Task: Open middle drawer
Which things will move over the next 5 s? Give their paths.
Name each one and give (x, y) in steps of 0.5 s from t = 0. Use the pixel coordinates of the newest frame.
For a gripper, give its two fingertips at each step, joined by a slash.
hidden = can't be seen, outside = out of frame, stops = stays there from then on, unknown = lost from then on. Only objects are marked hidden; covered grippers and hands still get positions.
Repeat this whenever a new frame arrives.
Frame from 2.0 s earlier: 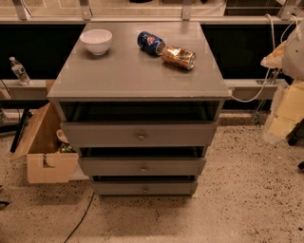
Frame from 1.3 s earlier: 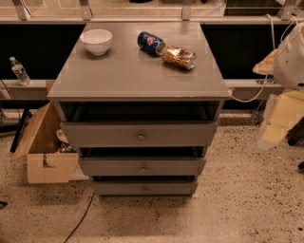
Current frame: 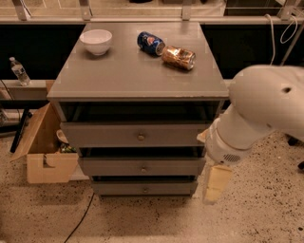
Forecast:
robot gripper: (198, 138)/(209, 202) (181, 159)/(186, 214) (175, 166)/(178, 218) (176, 163)/(177, 211) (178, 159)/(175, 201) (177, 158)/(175, 200) (177, 155)/(174, 196) (176, 152)/(174, 190) (173, 152)/(171, 186) (171, 155)/(168, 181) (169, 161)/(168, 175)

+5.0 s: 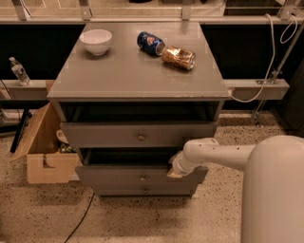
gray wooden drawer: (142, 168) (142, 170) (142, 171) (142, 171) (142, 171) (142, 173) (142, 178) (141, 183) stops
robot gripper: (169, 161)/(168, 175) (169, 158)/(169, 187) (168, 158)/(169, 195) (168, 161)/(169, 200) (168, 167)/(170, 208) (168, 172)/(168, 203) (167, 183)/(167, 196) (168, 191)/(168, 207) (168, 193)/(167, 208) stops

